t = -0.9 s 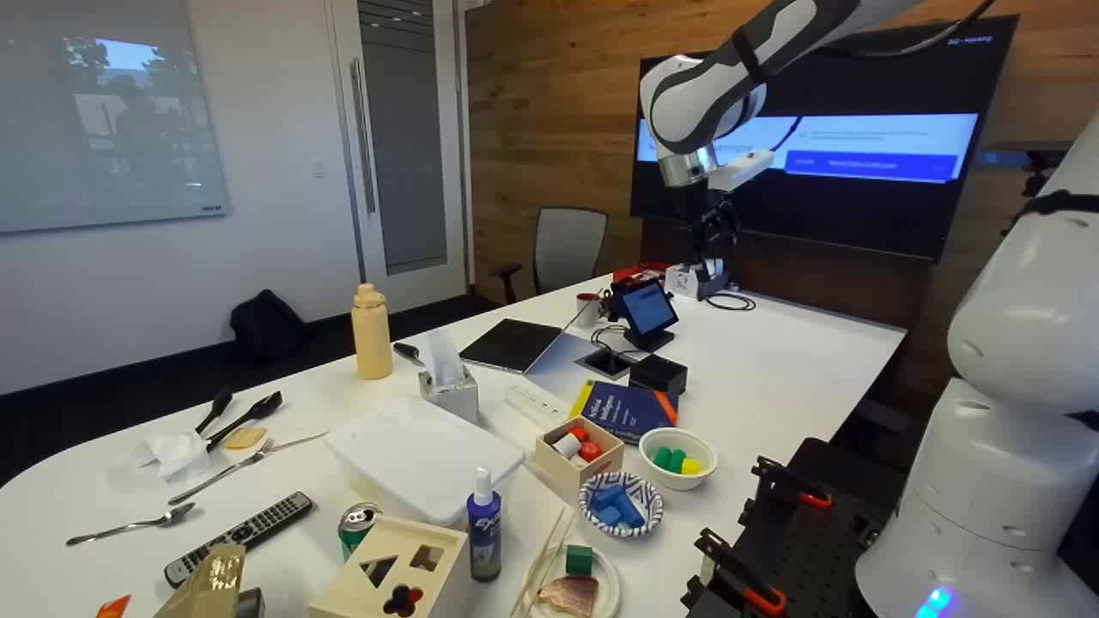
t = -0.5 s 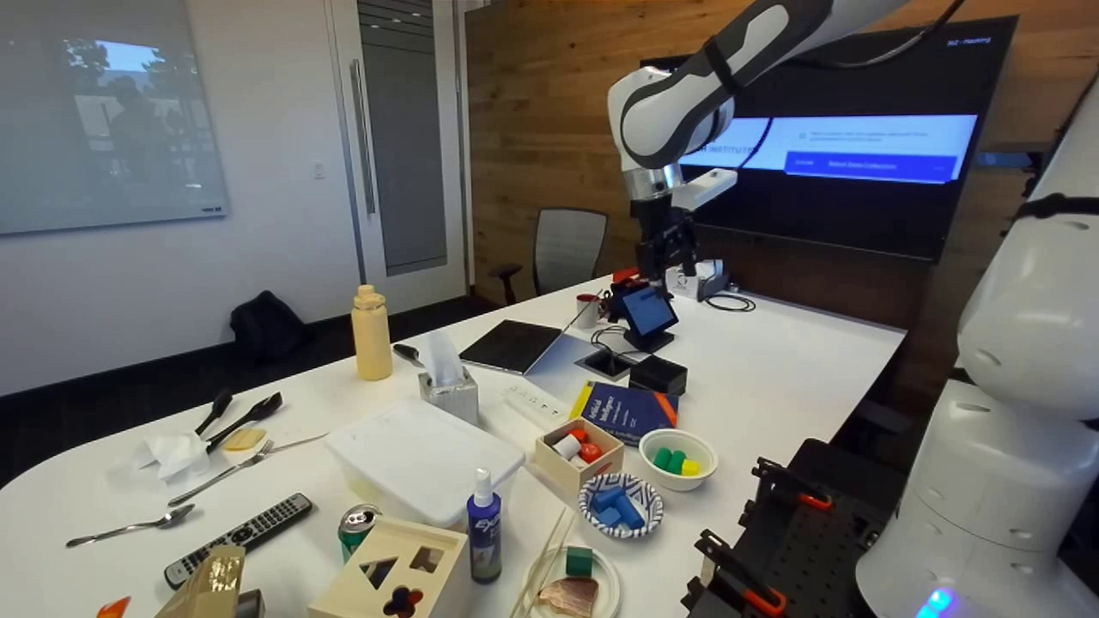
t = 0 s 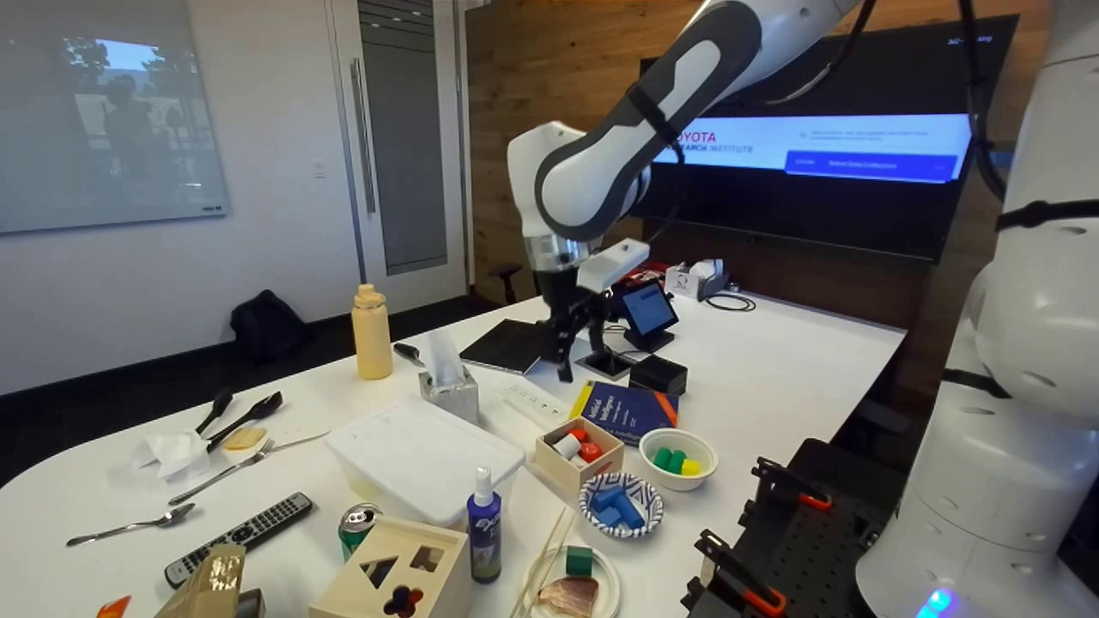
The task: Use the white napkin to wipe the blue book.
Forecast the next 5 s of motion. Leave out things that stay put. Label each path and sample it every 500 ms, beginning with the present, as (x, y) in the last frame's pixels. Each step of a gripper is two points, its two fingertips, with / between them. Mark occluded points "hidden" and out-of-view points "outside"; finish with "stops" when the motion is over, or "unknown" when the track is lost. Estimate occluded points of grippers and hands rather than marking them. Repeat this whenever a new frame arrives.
white napkin: (505, 594) (505, 594) (505, 594) (505, 594) (505, 594) (505, 594) (505, 595) (505, 597) (511, 586) (527, 559) (556, 503)
gripper: (595, 351)/(567, 378) (541, 498)/(504, 548) (515, 582)/outside (495, 611)/outside outside outside outside outside outside (525, 554)/(525, 555) (576, 429)/(576, 430)

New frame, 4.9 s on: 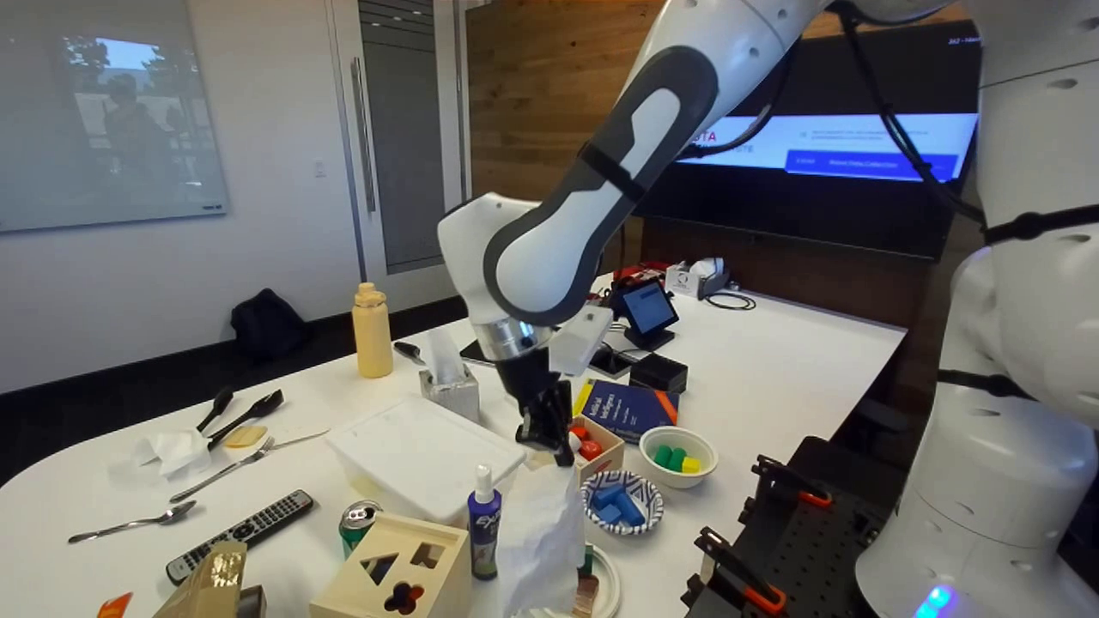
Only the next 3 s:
white napkin: (539, 539) (604, 405) (611, 369) (639, 382) (631, 399) stops
wooden chopstick: hidden (520, 537) (505, 565) stops
gripper: (563, 466)/(563, 466) (606, 356)/(606, 356) (632, 330)/(632, 331) (642, 345)/(641, 345) (645, 372)/(645, 373) (613, 383)/(612, 383) (627, 368)/(627, 368)

